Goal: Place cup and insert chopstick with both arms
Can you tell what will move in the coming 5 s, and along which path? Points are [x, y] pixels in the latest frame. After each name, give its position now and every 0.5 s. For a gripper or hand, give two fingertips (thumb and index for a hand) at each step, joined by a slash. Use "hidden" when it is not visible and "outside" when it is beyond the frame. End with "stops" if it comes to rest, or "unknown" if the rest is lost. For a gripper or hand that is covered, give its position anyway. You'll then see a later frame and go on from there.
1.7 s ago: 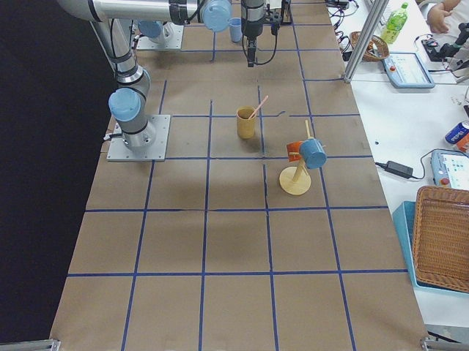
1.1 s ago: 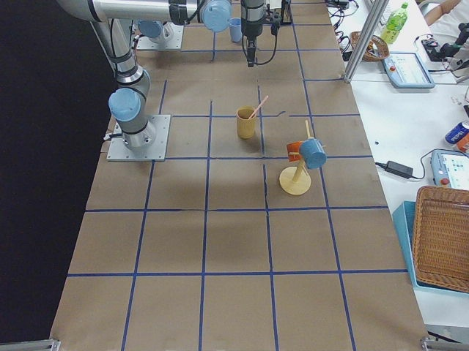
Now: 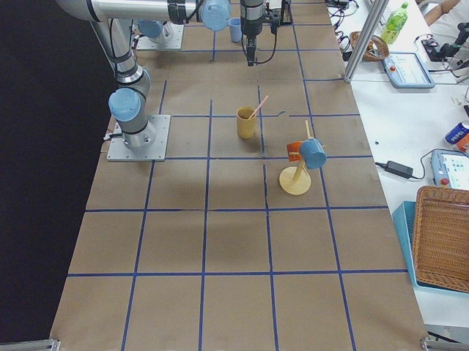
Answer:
light blue cup: [235, 30] [235, 30] [235, 30] [235, 30] [235, 30] [236, 30] [239, 29] [242, 28] [245, 33] [249, 48] [254, 64]
right gripper: [251, 66]/[251, 63] [251, 66]/[251, 63] [251, 66]/[251, 63] [250, 67]/[250, 64] [249, 68]/[249, 65] [250, 71]/[250, 67] [255, 77]/[255, 73] [259, 83]/[259, 78] [262, 89]/[261, 83] [262, 94]/[261, 88] [262, 99]/[260, 93]
left gripper: outside outside [237, 12]/[237, 9] [237, 17]/[237, 13] [236, 24]/[236, 19] [237, 27]/[237, 22] [240, 26]/[240, 21] [242, 25]/[242, 20] [246, 29]/[246, 25] [250, 45]/[250, 40] [254, 60]/[254, 55]
person's hand: [432, 20]/[427, 23] [433, 20]/[428, 23] [434, 20]/[428, 23] [436, 16]/[430, 19] [439, 11]/[434, 12] [441, 8]/[436, 8] stops

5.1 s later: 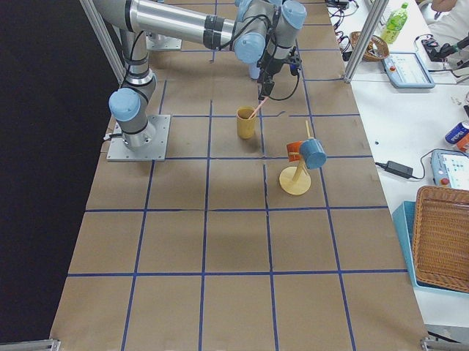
pink chopstick: [255, 111] [255, 111] [255, 111] [255, 111] [255, 112] [254, 113] [254, 112] [255, 108] [263, 94] [271, 79] [280, 44]
right gripper: [262, 100]/[260, 94] [263, 104]/[262, 94] [265, 107]/[263, 95] [266, 109]/[264, 96] [265, 108]/[263, 98] [263, 106]/[262, 101] [264, 103]/[264, 101] [266, 98]/[265, 97] [274, 80]/[274, 79] [282, 62]/[282, 60] [287, 24]/[287, 23]
left gripper: [255, 63]/[255, 58] [254, 48]/[254, 43] [254, 34]/[254, 29] [254, 22]/[254, 17] outside outside outside outside outside outside outside
person's hand: [443, 9]/[437, 10] [442, 15]/[436, 17] [442, 21]/[435, 24] [442, 26]/[434, 30] [441, 27]/[434, 31] [440, 28]/[433, 33] [449, 26]/[443, 37] [457, 21]/[452, 35] [455, 23]/[449, 37] stops

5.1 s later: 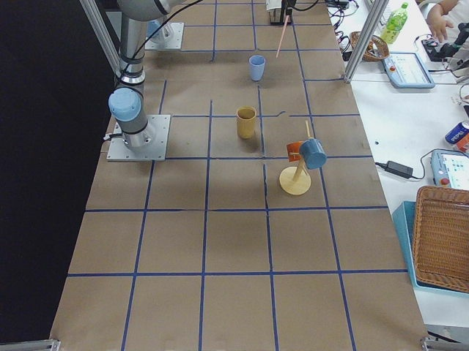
pink chopstick: [282, 37] [277, 37] [272, 38] [270, 40] [265, 40] [259, 41] [258, 46] [262, 56] [265, 61] stops
right gripper: [288, 16]/[288, 15] [281, 20]/[281, 18] [276, 23]/[276, 21] [273, 24]/[273, 22] [268, 24]/[268, 23] [263, 25]/[263, 24] [262, 31]/[262, 29] [263, 33]/[263, 30] [263, 41]/[263, 38] [261, 53]/[261, 49] [256, 60]/[256, 57]

